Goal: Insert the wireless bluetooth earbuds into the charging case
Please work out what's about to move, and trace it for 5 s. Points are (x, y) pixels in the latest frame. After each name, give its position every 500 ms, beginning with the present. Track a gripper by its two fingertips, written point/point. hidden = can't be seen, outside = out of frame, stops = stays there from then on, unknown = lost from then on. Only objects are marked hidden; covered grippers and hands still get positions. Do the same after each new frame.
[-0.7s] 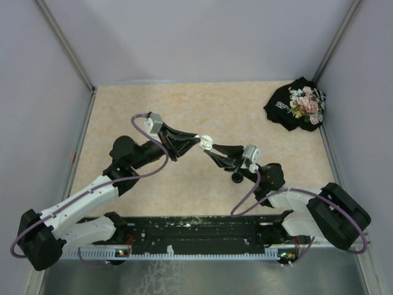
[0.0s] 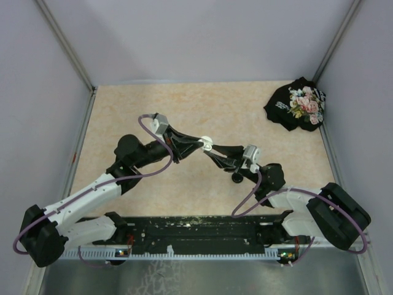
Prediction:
white round charging case: (206, 144) (205, 144) (203, 145) (199, 147) (196, 151) (196, 156) (209, 154) (221, 164) (225, 166) stops
white earbud: (202, 141) (203, 144) (201, 146) (197, 149) (194, 151) hidden hidden hidden hidden hidden hidden
robot's left gripper: (202, 140)/(203, 142) (200, 140)/(203, 147) (192, 137)/(199, 150) (197, 141)/(202, 157) (200, 144)/(201, 162) (192, 140)/(197, 158) (147, 130)/(168, 138) (130, 137)/(152, 143) (115, 136)/(139, 138) (109, 137)/(133, 138) (94, 146)/(117, 145)
robot's right gripper: (205, 149)/(207, 144) (204, 150)/(207, 145) (203, 151)/(206, 147) (200, 153)/(202, 148) (196, 158)/(198, 153) (196, 159)/(197, 154) (211, 155)/(213, 153) (221, 166)/(224, 166) (224, 168)/(233, 169) (231, 147)/(250, 146) (257, 139)/(279, 138)

